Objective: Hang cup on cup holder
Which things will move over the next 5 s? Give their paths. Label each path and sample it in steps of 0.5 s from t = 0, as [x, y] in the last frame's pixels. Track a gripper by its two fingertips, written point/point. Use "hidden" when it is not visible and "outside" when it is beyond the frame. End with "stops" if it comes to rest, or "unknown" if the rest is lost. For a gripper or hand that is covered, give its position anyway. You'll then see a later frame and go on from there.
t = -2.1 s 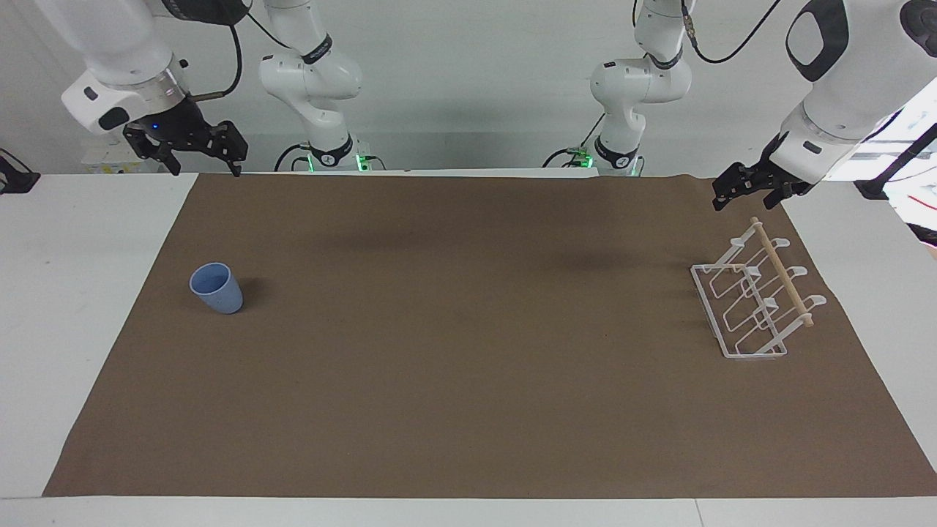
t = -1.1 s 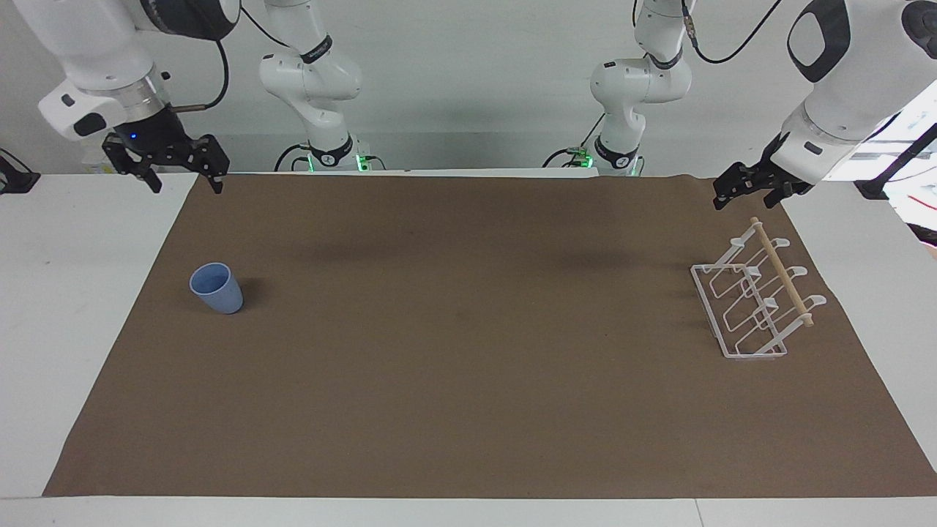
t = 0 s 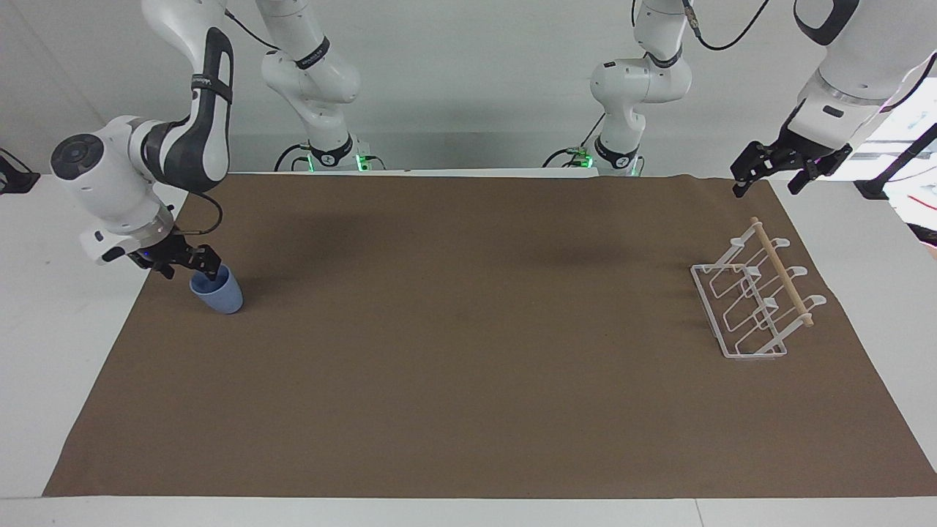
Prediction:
blue plastic cup: [217, 288] [217, 288] [219, 287] [220, 288] [284, 248] [397, 231] [477, 213] [506, 206] stops
robot's left gripper: [740, 192]/[792, 189] [741, 193]/[792, 189] [740, 193]/[791, 189] [736, 188]/[787, 184] [740, 186]/[788, 180] [735, 191]/[774, 176] [688, 209]/[695, 176] [587, 204]/[582, 167] [538, 202]/[533, 167] [514, 224]/[509, 188] [498, 232]/[495, 201]
robot's right gripper: [175, 276]/[215, 278] [186, 279]/[221, 279] [196, 283]/[212, 282] [202, 285]/[205, 285] [264, 251]/[266, 250] [389, 236]/[390, 235] [466, 216]/[467, 215] [493, 204]/[494, 204] stops

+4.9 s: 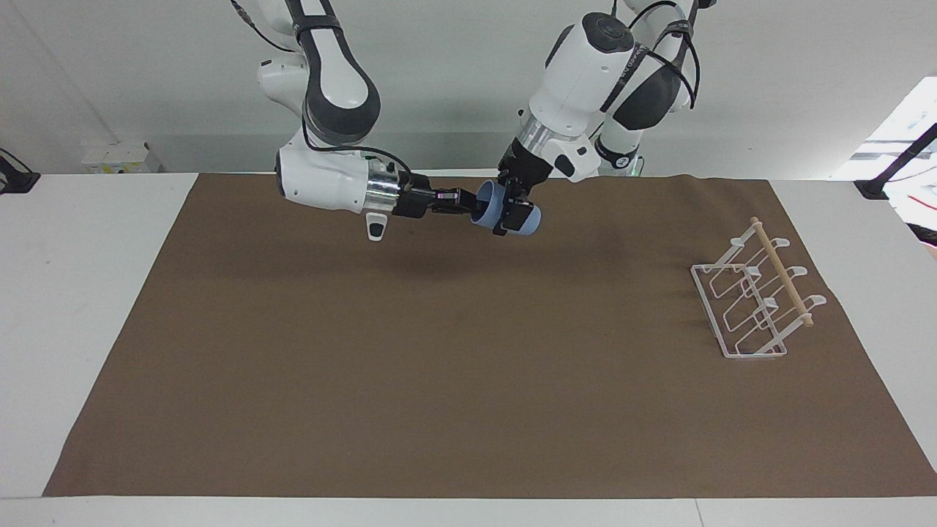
blue plastic cup: [507, 208] [505, 209] [511, 211] [570, 228] [653, 255] [714, 273] [768, 275] [787, 290] [783, 296] [770, 304] [757, 311]
robot's left gripper: [500, 233]/[496, 199] [497, 232]/[494, 202] [492, 230]/[491, 200] [564, 248]/[567, 218] [647, 281]/[653, 248] [719, 294]/[717, 258] [777, 297]/[771, 259] [794, 314]/[789, 275] [791, 317]/[786, 279] stops
robot's right gripper: [491, 208]/[492, 208] [489, 210]/[491, 210] [461, 218]/[478, 214] [334, 235]/[369, 229] [202, 202]/[254, 206] [181, 188]/[237, 190] [179, 182]/[235, 185] stops

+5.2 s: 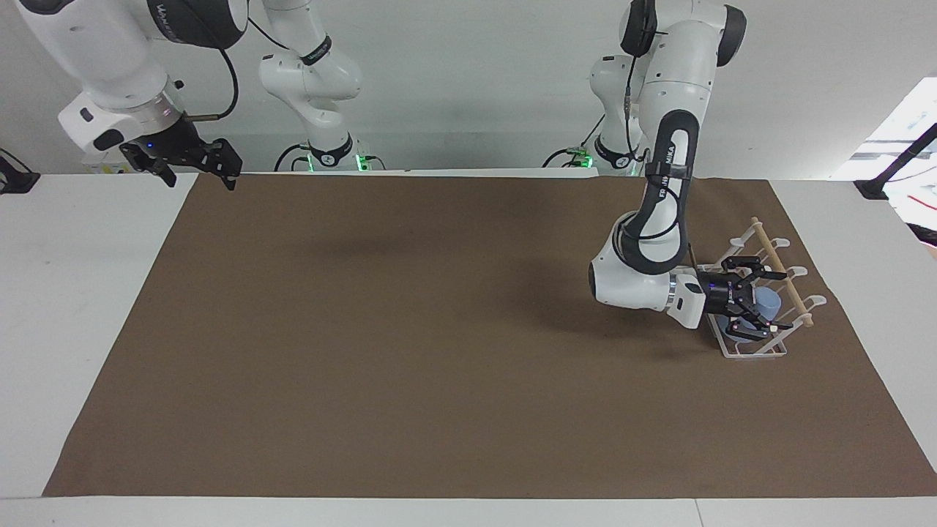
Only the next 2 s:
robot's left gripper: [796, 325]/[790, 279] [808, 300]/[806, 251] [834, 266]/[861, 221] [745, 242]/[793, 224] [706, 213]/[756, 210]

